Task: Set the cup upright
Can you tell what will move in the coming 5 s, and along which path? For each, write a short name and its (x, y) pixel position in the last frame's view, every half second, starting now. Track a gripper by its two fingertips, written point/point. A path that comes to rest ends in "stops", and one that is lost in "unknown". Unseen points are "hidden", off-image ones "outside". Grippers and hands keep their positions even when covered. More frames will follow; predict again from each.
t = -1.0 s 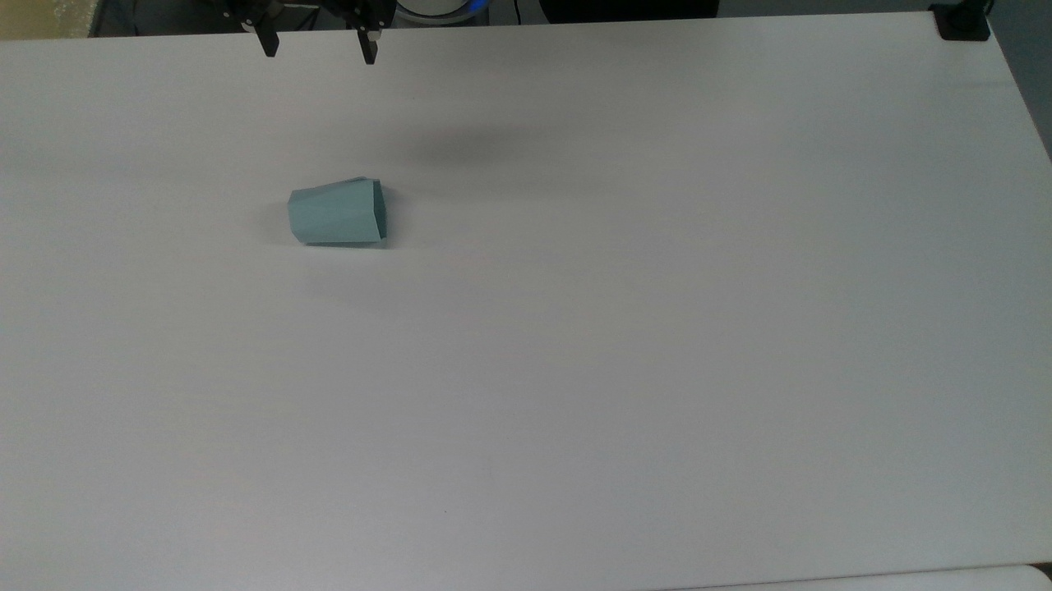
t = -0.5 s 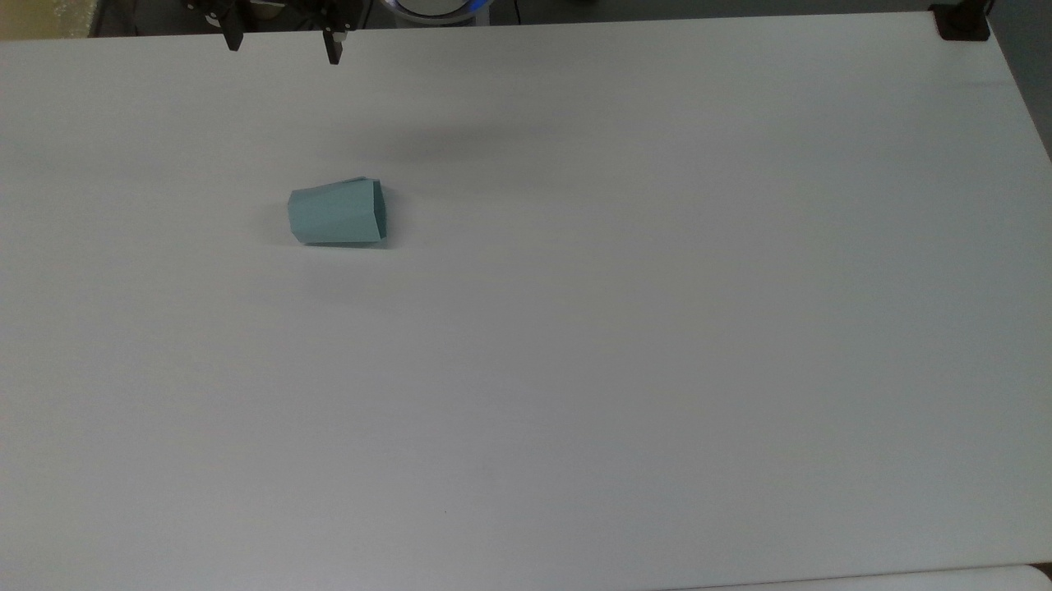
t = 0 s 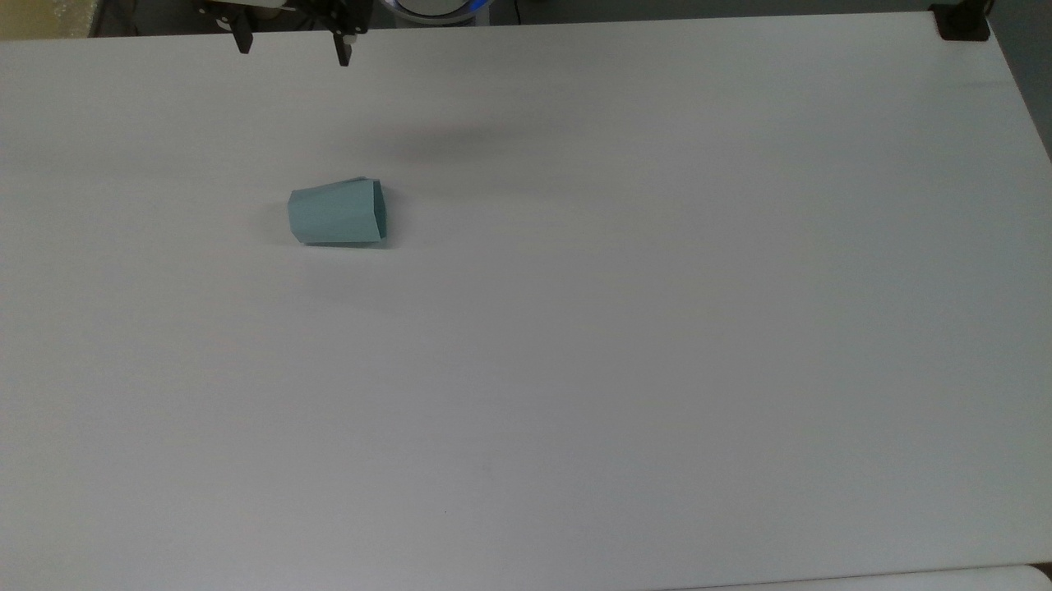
black two-finger gripper: (245, 53)/(344, 66) (305, 46)/(406, 71) (378, 86)/(459, 117) (404, 124)/(467, 150) (401, 150)/(455, 177) (388, 162)/(437, 195) (364, 164)/(412, 202) (345, 168)/(388, 206) (339, 185)/(363, 206) (337, 196)/(345, 204) (345, 190)/(352, 196)

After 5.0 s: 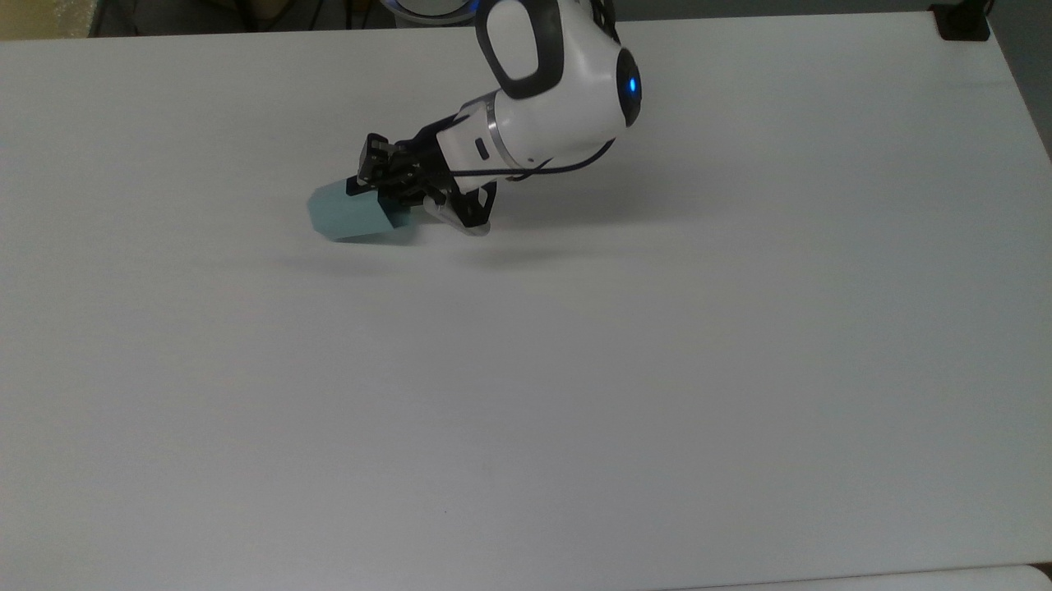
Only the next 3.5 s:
teal hexagonal cup: (358, 209) (416, 199) (434, 174) (437, 198) (439, 216) stops
black two-finger gripper: (347, 189)/(353, 195) (390, 180)/(398, 184) (401, 158)/(409, 160) (405, 187)/(413, 188) (396, 202)/(424, 206) (375, 198)/(439, 208) (355, 158)/(438, 168) (307, 105)/(400, 110)

